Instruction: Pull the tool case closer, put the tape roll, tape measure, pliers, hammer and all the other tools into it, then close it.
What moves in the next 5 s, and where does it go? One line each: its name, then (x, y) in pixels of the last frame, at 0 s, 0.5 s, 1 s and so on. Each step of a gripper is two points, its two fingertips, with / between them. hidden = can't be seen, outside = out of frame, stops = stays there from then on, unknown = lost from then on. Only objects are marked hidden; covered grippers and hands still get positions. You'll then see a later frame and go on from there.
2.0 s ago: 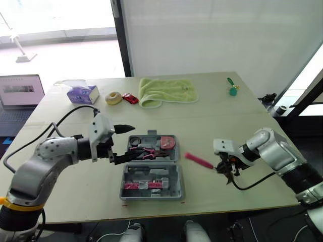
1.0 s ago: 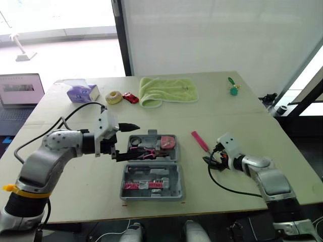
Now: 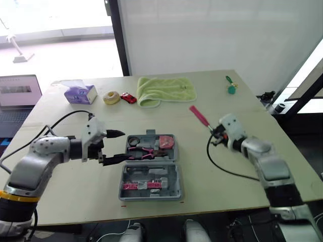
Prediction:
pink-handled hammer: (206, 124) (159, 154) (155, 170) (153, 173) (150, 176) stops
left gripper: (126, 134)/(133, 156) (104, 154)/(111, 174) (97, 163)/(105, 183) (97, 162)/(105, 182) (96, 161)/(104, 181) (101, 159)/(108, 179) (106, 157)/(113, 178) (105, 157)/(112, 177) (86, 156)/(98, 171) (34, 169)/(57, 172) (24, 179)/(49, 179)
right gripper: (213, 129)/(210, 132) (173, 150)/(172, 155) (166, 166)/(166, 170) (162, 170)/(161, 174) (157, 174)/(157, 178) (153, 171)/(154, 179) (149, 169)/(150, 179) (149, 170)/(149, 172) (176, 154)/(172, 157) (251, 156)/(233, 161) (216, 131)/(203, 141)

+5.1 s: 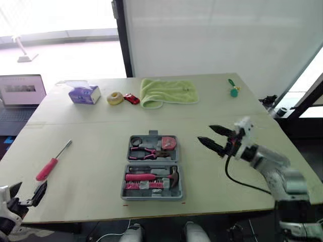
pink-handled screwdriver: (55, 159) (55, 159) (55, 159) (55, 159) (60, 157) (86, 141) (91, 148) (96, 155) (96, 151) (96, 144) (98, 156)
left gripper: (22, 181)/(47, 180) (8, 193)/(35, 188) (19, 151)/(43, 150) (51, 158)/(68, 158) (62, 152)/(67, 153) (89, 137)/(93, 138) (91, 146)/(100, 146) (93, 155)/(107, 155) (95, 150)/(105, 151) (96, 142)/(101, 145) (95, 154)/(106, 157)
right gripper: (208, 126)/(197, 137) (169, 120)/(165, 139) (164, 127)/(159, 148) (169, 130)/(163, 152) (178, 132)/(171, 153) (189, 130)/(178, 149) (184, 130)/(174, 149) (180, 130)/(170, 149) (179, 131)/(170, 151) (179, 133)/(171, 154) (180, 136)/(171, 157)

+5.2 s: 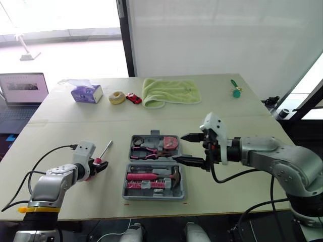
pink-handled screwdriver: (98, 161) (98, 161) (112, 160) (138, 167) (146, 190) (151, 192) stops
left gripper: (94, 159)/(108, 162) (96, 158)/(106, 160) (111, 156)/(116, 160) (137, 162)/(139, 171) (146, 186)/(147, 194) (151, 187)/(152, 194) (153, 187)/(154, 194) (153, 188)/(154, 195) (151, 180)/(152, 191) (152, 176)/(152, 187) (156, 189)/(156, 193)
right gripper: (180, 138)/(172, 158) (180, 136)/(172, 156) (185, 147)/(179, 167) (195, 164)/(190, 186) (198, 170)/(194, 194) (195, 166)/(191, 188) stops

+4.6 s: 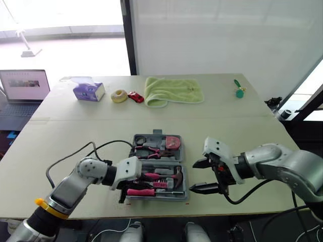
pink-handled hammer: (154, 176) (154, 176) (154, 176) (154, 176) (154, 176) (154, 176) (156, 180) (157, 184) (157, 190) stops
pink-handled screwdriver: (153, 193) (153, 193) (153, 193) (153, 193) (153, 193) (153, 193) (155, 197) (156, 203) (156, 209) stops
grey tool case: (155, 167) (155, 167) (155, 167) (155, 167) (155, 167) (155, 167) (157, 171) (158, 175) (158, 180) stops
left gripper: (154, 178)/(153, 187) (157, 191)/(156, 195) (153, 185)/(153, 188) (144, 176)/(144, 179) (111, 157)/(111, 159) (125, 164)/(125, 166) (131, 166)/(131, 168) (133, 169)/(133, 171) (133, 174)/(133, 176) (134, 173)/(134, 175) (140, 181)/(140, 183)
right gripper: (192, 166)/(189, 189) (193, 165)/(189, 188) (191, 165)/(187, 187) (197, 161)/(193, 183) (190, 161)/(190, 163) (188, 165)/(187, 167) (183, 165)/(183, 167) (180, 167)/(180, 168) (180, 172)/(180, 173) (181, 173)/(181, 174) (183, 166)/(183, 167)

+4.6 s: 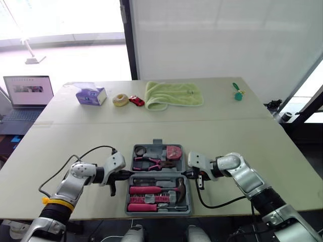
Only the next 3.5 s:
grey tool case: (158, 180) (158, 180) (158, 180) (156, 180) (155, 179) (154, 180) (155, 187) (157, 197)
left gripper: (135, 172)/(135, 174) (142, 184)/(142, 185) (149, 195)/(149, 197) (150, 200)/(150, 202) (150, 200)/(150, 202) (119, 186)/(119, 188) (96, 170)/(95, 172) (92, 158)/(92, 160)
right gripper: (181, 172)/(181, 174) (183, 164)/(183, 166) (185, 155)/(185, 157) (176, 149)/(176, 151) (168, 145)/(168, 147) (173, 140)/(173, 142) (191, 142)/(189, 149) (215, 149)/(209, 165)

